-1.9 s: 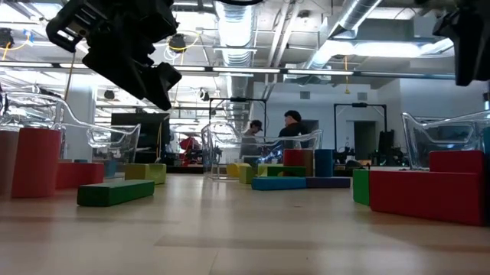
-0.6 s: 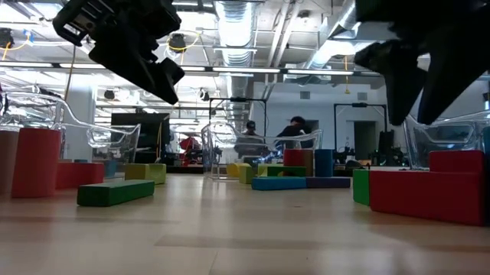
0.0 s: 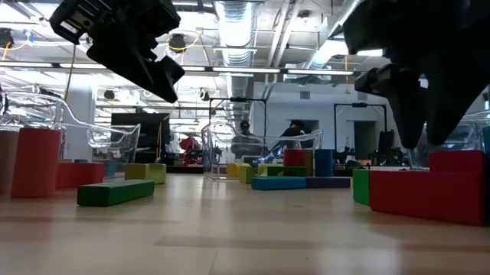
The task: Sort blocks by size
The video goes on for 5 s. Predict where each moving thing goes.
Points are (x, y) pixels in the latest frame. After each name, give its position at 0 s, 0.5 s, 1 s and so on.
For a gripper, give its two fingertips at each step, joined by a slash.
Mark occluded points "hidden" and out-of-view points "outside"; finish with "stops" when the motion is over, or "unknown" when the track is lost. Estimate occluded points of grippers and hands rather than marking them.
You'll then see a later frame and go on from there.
purple flat block: (328, 183) (328, 183) (328, 183) (328, 183) (328, 183) (328, 183) (328, 183) (328, 183) (316, 153) (286, 80) (261, 19)
red arch block: (469, 180) (469, 180) (469, 180) (464, 180) (460, 180) stops
robot's left gripper: (173, 101)/(152, 90) (175, 100)/(154, 89) (176, 99)/(153, 90) (176, 98)/(154, 90) (177, 98)/(154, 89) (176, 98)/(154, 89) (176, 98)/(154, 89) (176, 99)/(154, 90) (186, 90)/(164, 82) (224, 41)/(207, 36) (241, 11)/(224, 11)
robot's right gripper: (435, 144)/(406, 147) (395, 149)/(382, 155) (394, 162)/(387, 172) (409, 199)/(402, 204) (363, 179)/(355, 179) (340, 174)/(327, 164) (337, 187)/(324, 180) (340, 192)/(330, 187) (339, 158)/(330, 157) (293, 57)/(287, 65) (264, 19)/(259, 31)

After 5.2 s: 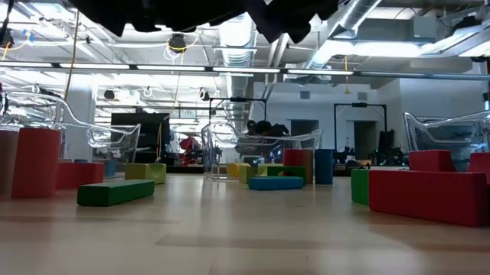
purple flat block: (260, 16) (261, 16) (257, 8) (246, 13) (248, 15) (249, 12) (247, 12) (245, 17) (246, 35) (237, 68) (202, 64)
robot's left gripper: (253, 5)/(239, 6) (257, 3)/(244, 5) outside outside outside (249, 6)/(236, 10) (247, 9)/(242, 12) (244, 13)/(238, 15) (252, 43)/(250, 45) (240, 80)/(239, 81) (191, 66)/(189, 65)
robot's right gripper: (264, 15)/(258, 28) (268, 18)/(262, 31) outside/(255, 9) (243, 18)/(238, 33) (249, 8)/(242, 25) (251, 4)/(244, 22) (253, 5)/(245, 23) (261, 9)/(250, 33) (304, 25)/(298, 43) (331, 30)/(321, 46) (333, 32)/(323, 48)

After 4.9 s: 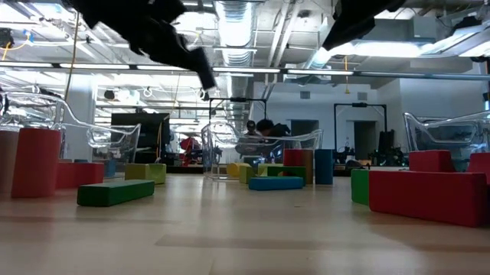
purple flat block: (203, 68) (199, 48) (217, 36) (269, 35) (321, 33) (345, 25) (351, 14) (351, 17) (351, 19) (365, 30) (413, 41)
robot's left gripper: (202, 70)/(200, 70) (180, 54)/(178, 53) (219, 41)/(216, 39) (270, 44)/(268, 42) (327, 39)/(326, 37) (348, 19)/(348, 16) (348, 20)/(348, 16) (348, 19)/(348, 16) (348, 23)/(347, 19) (345, 31)/(344, 25) (318, 61)/(312, 54)
robot's right gripper: (334, 32)/(323, 48) (334, 32)/(324, 49) (373, 20)/(356, 42) outside outside/(402, 3) outside/(394, 7) (362, 28)/(358, 36) (354, 31)/(352, 35) (354, 33)/(353, 36) (372, 44)/(370, 47) (425, 57)/(422, 59)

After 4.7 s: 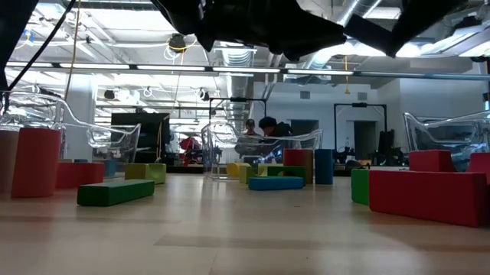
purple flat block: (372, 35) (440, 45) (481, 51) hidden hidden hidden hidden hidden hidden hidden hidden
robot's left gripper: (343, 40)/(341, 32) (285, 74)/(273, 66) (222, 127)/(201, 119) (207, 113)/(179, 103) (187, 96)/(159, 84) (183, 92)/(155, 80) (170, 87)/(136, 72) (154, 87)/(115, 71) (134, 85)/(87, 69) (129, 85)/(78, 70) (121, 70)/(62, 51)
robot's right gripper: (385, 49)/(383, 51) (476, 60)/(470, 63) outside outside outside outside (460, 46)/(432, 75) (431, 68)/(415, 101) (398, 127)/(395, 151) (424, 127)/(425, 153) (439, 150)/(442, 169)

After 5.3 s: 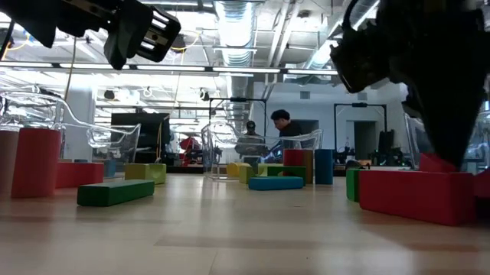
large red rectangular block: (417, 196) (420, 197) (420, 197) (420, 197) (420, 197) (420, 197) (420, 197) (420, 197) (416, 197) (403, 182) (351, 102)
red arch block: (461, 183) (464, 188) (464, 188) (466, 190) (468, 193) stops
robot's left gripper: (116, 65)/(55, 44) (113, 62)/(49, 42) (113, 57)/(47, 36) (113, 57)/(47, 36) (114, 57)/(49, 36) (116, 56)/(51, 35) (116, 56)/(51, 35) (116, 55)/(51, 34) (117, 55)/(52, 33) (121, 57)/(59, 36) (173, 46)/(130, 36)
robot's right gripper: (449, 153)/(450, 167) (437, 144)/(438, 160) (446, 141)/(447, 163) (434, 171)/(438, 181) (417, 166)/(415, 177) (410, 134)/(390, 144) (394, 131)/(360, 135) (419, 190)/(376, 183) (400, 193)/(376, 188) (380, 188)/(368, 185) (342, 103)/(334, 106)

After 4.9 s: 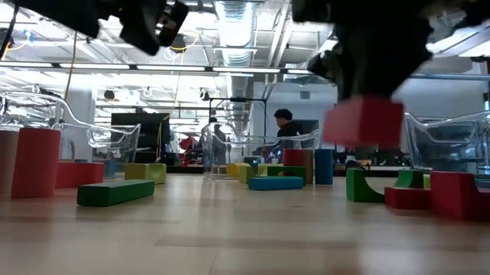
large red rectangular block: (363, 123) (304, 16) (282, 11) (260, 6) (238, 2) (239, 2) (240, 2) (224, 7) (165, 9) (113, 44) (78, 80)
robot's left gripper: (156, 50)/(107, 36) outside/(202, 3) outside outside outside outside outside outside outside (132, 50)/(122, 52) (89, 88)/(83, 90)
robot's right gripper: (351, 125)/(343, 127) (305, 25)/(301, 33) (278, 7)/(275, 17) outside/(252, 1) outside/(241, 10) outside/(245, 11) outside/(245, 11) outside/(252, 24) outside/(277, 26) (328, 1)/(310, 37) outside/(314, 34)

